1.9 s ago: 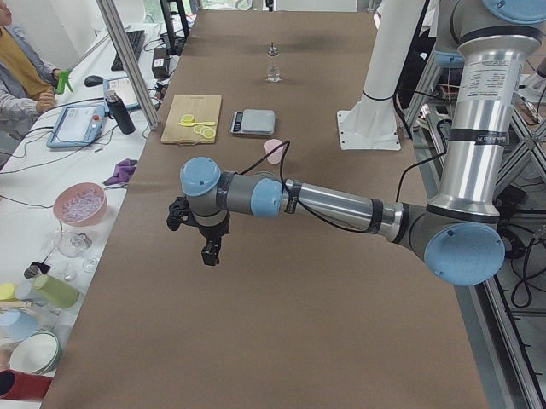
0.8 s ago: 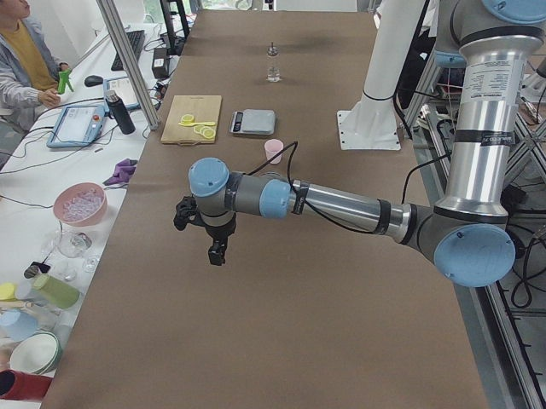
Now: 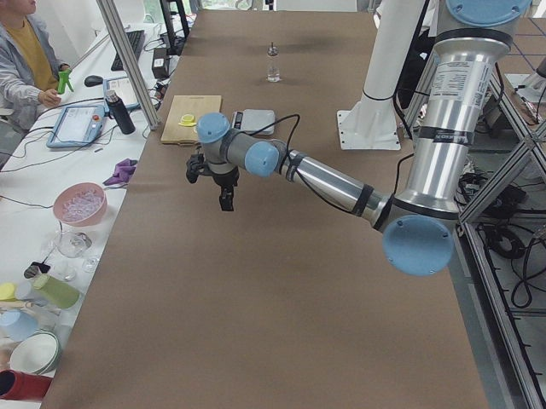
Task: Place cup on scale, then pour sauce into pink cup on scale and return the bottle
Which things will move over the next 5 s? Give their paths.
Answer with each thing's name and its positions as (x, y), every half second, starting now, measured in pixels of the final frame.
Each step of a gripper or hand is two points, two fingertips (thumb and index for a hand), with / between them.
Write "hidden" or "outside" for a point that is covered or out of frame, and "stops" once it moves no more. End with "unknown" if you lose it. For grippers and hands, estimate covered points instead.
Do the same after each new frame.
pink cup: hidden (274, 151) (274, 151) (274, 150) (274, 145) (273, 140) (266, 128) (259, 115) (254, 108) stops
robot's left gripper: (230, 211)/(234, 188) (252, 161)/(251, 143) (267, 159)/(266, 144) (274, 161)/(273, 147) (276, 156)/(275, 151) (274, 143)/(274, 143) (266, 124)/(266, 124) (259, 109)/(259, 109) (255, 111)/(255, 111) (256, 116)/(254, 109) (252, 118)/(248, 103)
robot's right gripper: (271, 9)/(267, 4) (271, 11)/(267, 7) (271, 14)/(266, 9) (272, 15)/(267, 11) (273, 17)/(268, 12) (272, 21)/(268, 17) (272, 30)/(266, 26) (277, 35)/(268, 31) (281, 39)/(271, 37) (283, 44)/(272, 42) (280, 48)/(268, 46)

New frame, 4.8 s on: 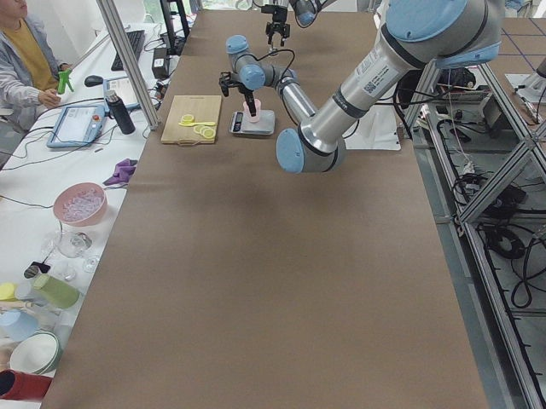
human hand on the right: (66, 66)/(70, 68) (66, 66)/(70, 69) (66, 66)/(69, 69) (66, 66)/(69, 69) (66, 66)/(69, 69) (66, 66)/(69, 69) (66, 66)/(69, 69) (66, 66)/(70, 69) (66, 66)/(70, 68) (65, 66)/(69, 69) (51, 54)/(54, 56)
robot's left gripper: (253, 116)/(250, 103) (249, 123)/(246, 106) (246, 124)/(242, 107) (244, 124)/(239, 106) (243, 124)/(239, 107) (244, 125)/(239, 108) (244, 125)/(239, 107) (244, 124)/(239, 107) (244, 123)/(239, 106) (245, 122)/(241, 105) (235, 128)/(232, 111)
robot's right gripper: (280, 46)/(269, 44) (281, 51)/(268, 49) (280, 54)/(267, 50) (278, 57)/(266, 53) (278, 63)/(266, 58) (277, 65)/(265, 60) (275, 68)/(264, 64) (274, 69)/(263, 65) (273, 68)/(264, 64) (269, 65)/(260, 62) (264, 67)/(256, 62)

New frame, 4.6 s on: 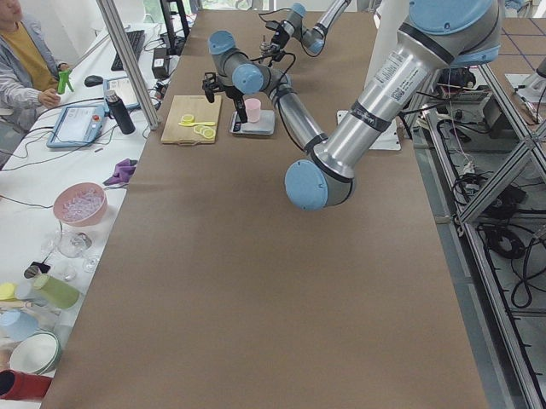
clear glass sauce bottle: (266, 57) (268, 64) (269, 70) (269, 76) (264, 80) (260, 82) (258, 82) (256, 81) (254, 80) stops
human hand on the right: (65, 66)/(68, 69) (46, 50)/(48, 51) (27, 35)/(28, 32) (12, 24)/(13, 19) (11, 24)/(10, 19) stops
robot's left gripper: (245, 122)/(240, 105) (231, 131)/(229, 113) (220, 146)/(221, 127) (215, 163)/(219, 143) (215, 168)/(219, 148) (211, 177)/(216, 157) (210, 181)/(216, 160) stops
robot's right gripper: (267, 66)/(258, 62) (264, 71)/(257, 65) (266, 83)/(259, 74) (270, 83)/(262, 74) (266, 87)/(259, 77) (260, 90)/(253, 80) (260, 85)/(251, 75) (259, 82)/(249, 73) (257, 77)/(246, 69) stops

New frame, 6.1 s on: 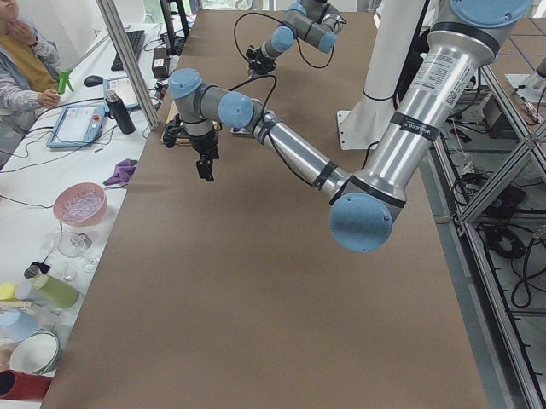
clear glass sauce bottle: (257, 71) (256, 56) (254, 41) (249, 38) (250, 38) (253, 38) (256, 40) (258, 42) (261, 44) stops
human hand on the right: (10, 25)/(9, 21) (11, 25)/(10, 22) (13, 25)/(11, 22) (33, 35)/(41, 38) (43, 38)/(52, 43) (47, 38)/(54, 42) (59, 43)/(65, 46) (73, 50)/(79, 52) (77, 53)/(83, 55) (76, 54)/(81, 56) (74, 55)/(79, 58)
robot's right gripper: (259, 67)/(248, 60) (260, 62)/(251, 53) (255, 48)/(247, 40) (249, 44)/(241, 38) (250, 42)/(242, 38) (254, 41)/(246, 38) (257, 45)/(250, 42) (260, 47)/(252, 44) (261, 48)/(253, 45) (266, 48)/(255, 44) (275, 44)/(263, 40)

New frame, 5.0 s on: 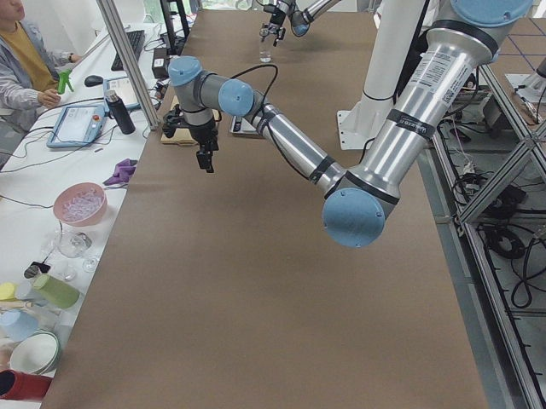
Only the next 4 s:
human hand on the right: (74, 55)/(79, 58) (34, 33)/(39, 34) (12, 23)/(15, 16) (10, 23)/(12, 17) (9, 22)/(10, 17) (8, 23)/(8, 18) stops
robot's left gripper: (211, 171)/(216, 151) (212, 171)/(217, 150) (212, 172)/(217, 152) (210, 175)/(216, 155) (205, 184)/(214, 165) (186, 225)/(202, 203) (184, 299)/(202, 270) (199, 325)/(211, 292) (197, 311)/(205, 279)
robot's right gripper: (276, 44)/(264, 40) (280, 33)/(270, 28) (270, 22)/(264, 17) (255, 18)/(253, 14) (252, 20)/(251, 14) (257, 8)/(255, 1) (267, 6)/outside stops

